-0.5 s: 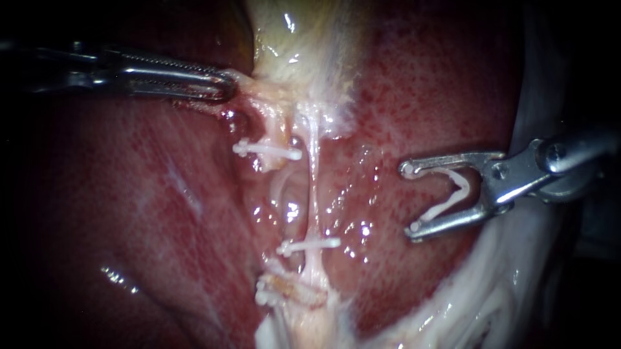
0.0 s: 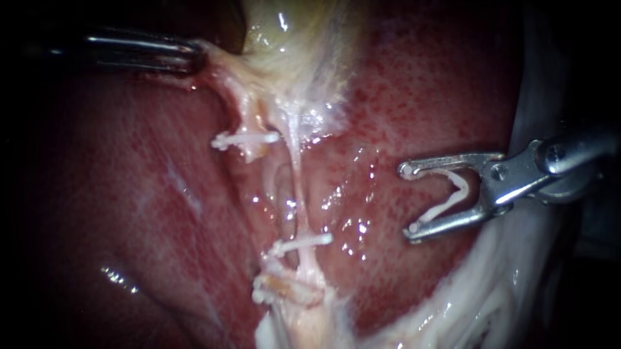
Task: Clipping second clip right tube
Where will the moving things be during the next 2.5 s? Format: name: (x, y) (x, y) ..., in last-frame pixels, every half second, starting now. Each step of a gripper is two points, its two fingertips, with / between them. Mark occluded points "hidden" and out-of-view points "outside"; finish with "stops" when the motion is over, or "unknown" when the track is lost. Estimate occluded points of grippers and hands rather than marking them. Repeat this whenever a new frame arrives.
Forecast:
white surgical clip: (441, 196) (388, 201) (335, 210) (305, 231) (295, 243) (295, 243)
left gripper: (206, 52)/(201, 68) (189, 46)/(185, 62) stops
right gripper: (400, 170)/(407, 235) (351, 175)/(347, 238) (304, 192)/(295, 242) (275, 215)/(271, 264) (257, 235)/(265, 276) (261, 246)/(264, 260)

